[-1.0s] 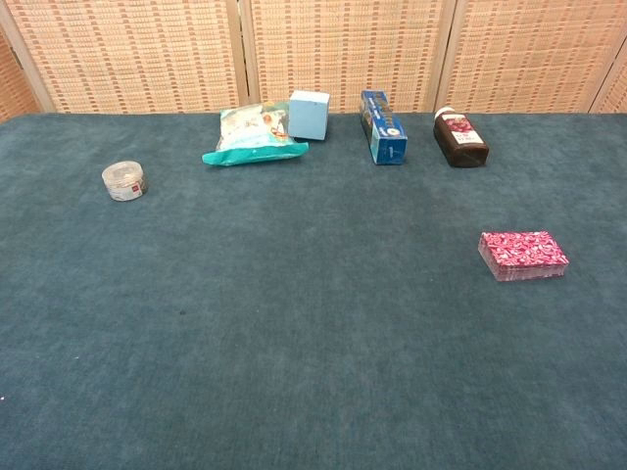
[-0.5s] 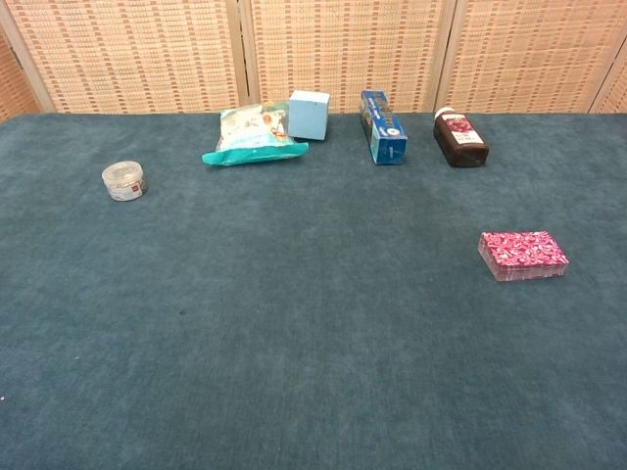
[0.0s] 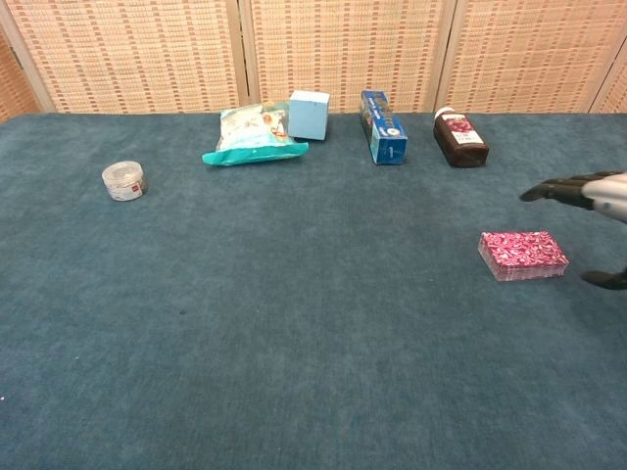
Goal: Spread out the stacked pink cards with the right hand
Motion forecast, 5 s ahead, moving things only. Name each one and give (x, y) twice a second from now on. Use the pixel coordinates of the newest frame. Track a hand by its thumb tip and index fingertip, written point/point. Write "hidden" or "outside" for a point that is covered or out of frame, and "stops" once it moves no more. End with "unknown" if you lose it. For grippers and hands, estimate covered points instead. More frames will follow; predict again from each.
packet of pink patterned cards: (524, 250) (524, 250) (524, 250) (525, 250) (524, 248) (519, 238) (437, 253) (408, 276) stops
right robot hand: (582, 276)/(521, 198) (542, 276)/(495, 216) (530, 277)/(491, 229) (528, 271)/(498, 233) (527, 269)/(501, 231) (523, 259)/(498, 219) (443, 276)/(415, 233) (423, 297)/(376, 229) (506, 275)/(444, 205) (543, 276)/(482, 209) (540, 273)/(492, 224)

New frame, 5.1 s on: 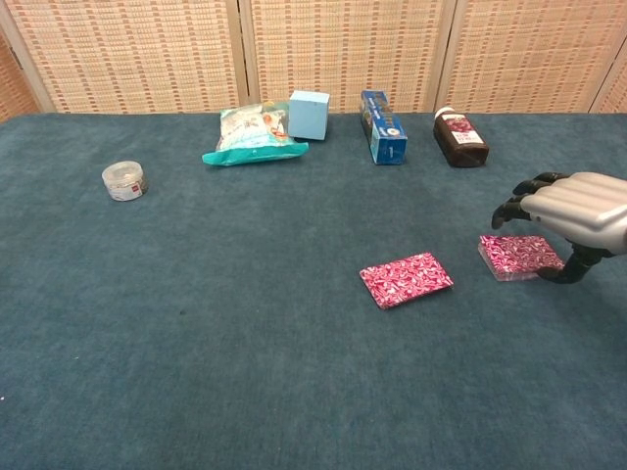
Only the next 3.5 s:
packet of pink patterned cards: (523, 256) (523, 256) (524, 258) (525, 256) (520, 263) (513, 306) (515, 345) (520, 342)
right robot hand: (538, 272)/(494, 227) (534, 283)/(487, 233) (534, 278)/(500, 242) (531, 276)/(498, 239) (525, 285)/(488, 243) (523, 331)/(473, 285) (536, 368)/(470, 311) (557, 357)/(466, 275)

